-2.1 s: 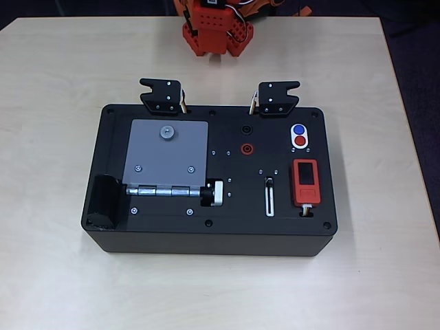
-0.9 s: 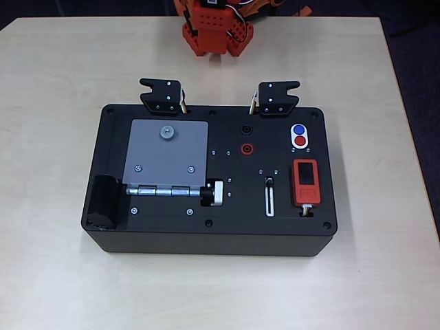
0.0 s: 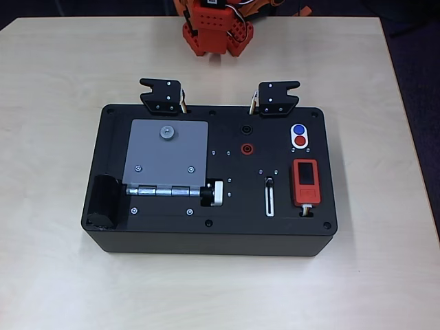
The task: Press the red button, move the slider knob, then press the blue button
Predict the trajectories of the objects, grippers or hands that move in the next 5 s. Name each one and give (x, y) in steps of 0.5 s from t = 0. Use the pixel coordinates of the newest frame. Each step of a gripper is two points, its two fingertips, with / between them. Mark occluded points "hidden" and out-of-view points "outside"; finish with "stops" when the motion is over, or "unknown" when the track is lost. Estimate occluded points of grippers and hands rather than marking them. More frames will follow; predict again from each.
gripper: outside outside outside outside outside outside (296, 65)/(296, 65) (292, 99)/(292, 99) (319, 79)/(226, 94) (311, 76)/(197, 90) (308, 103)/(199, 116)

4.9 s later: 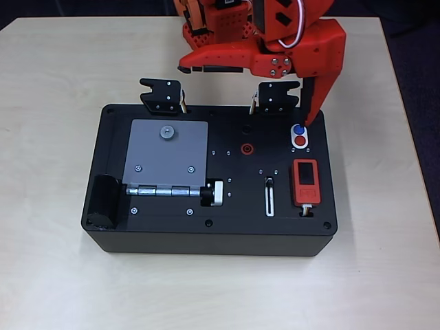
gripper: (305, 98)/(195, 110) (315, 114)/(209, 128) (312, 116)/(209, 130) (309, 114)/(206, 127) (307, 115)/(205, 129) (306, 117)/(204, 131) (307, 119)/(206, 134) (303, 121)/(196, 142) (291, 147)/(270, 150) (284, 144)/(284, 144) (275, 162)/(275, 162)

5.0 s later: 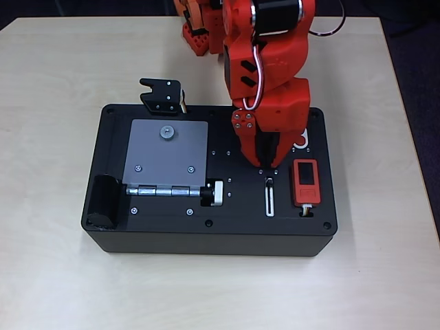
black slider knob: (269, 182) (269, 182) (269, 190) (270, 193) (270, 196) (270, 201) (270, 206) stops
gripper: (275, 162)/(275, 162) (272, 169)/(272, 169) (277, 178)/(277, 178) (280, 181)/(280, 181) (280, 186)/(280, 186) (280, 194)/(280, 194) (279, 202)/(279, 202) (277, 206)/(277, 206) (286, 200)/(286, 200) (303, 153)/(301, 153) (324, 123)/(236, 129)

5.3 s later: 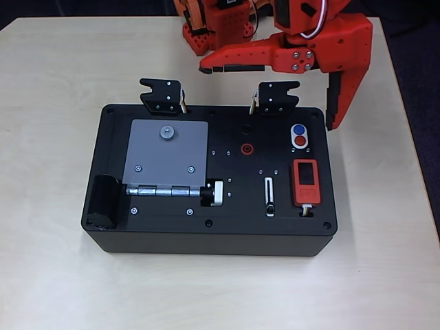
gripper: (333, 100)/(219, 115) (324, 85)/(216, 95) (308, 96)/(218, 109) (302, 113)/(224, 123) (310, 108)/(212, 118) (311, 105)/(211, 114) (309, 104)/(210, 112) (304, 105)/(206, 111) (304, 105)/(207, 112) (304, 107)/(207, 114) (305, 103)/(204, 112)

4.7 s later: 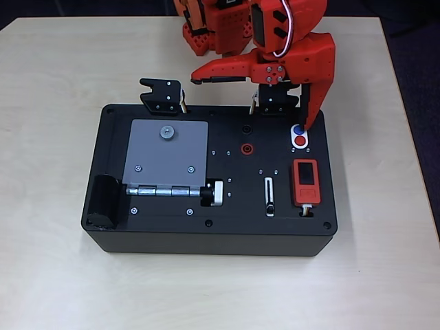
gripper: (304, 107)/(207, 114) (305, 102)/(201, 115) (303, 120)/(286, 123) (314, 104)/(314, 104) (299, 61)/(299, 61) (265, 44)/(265, 44) (243, 32)/(243, 32) outside outside outside outside

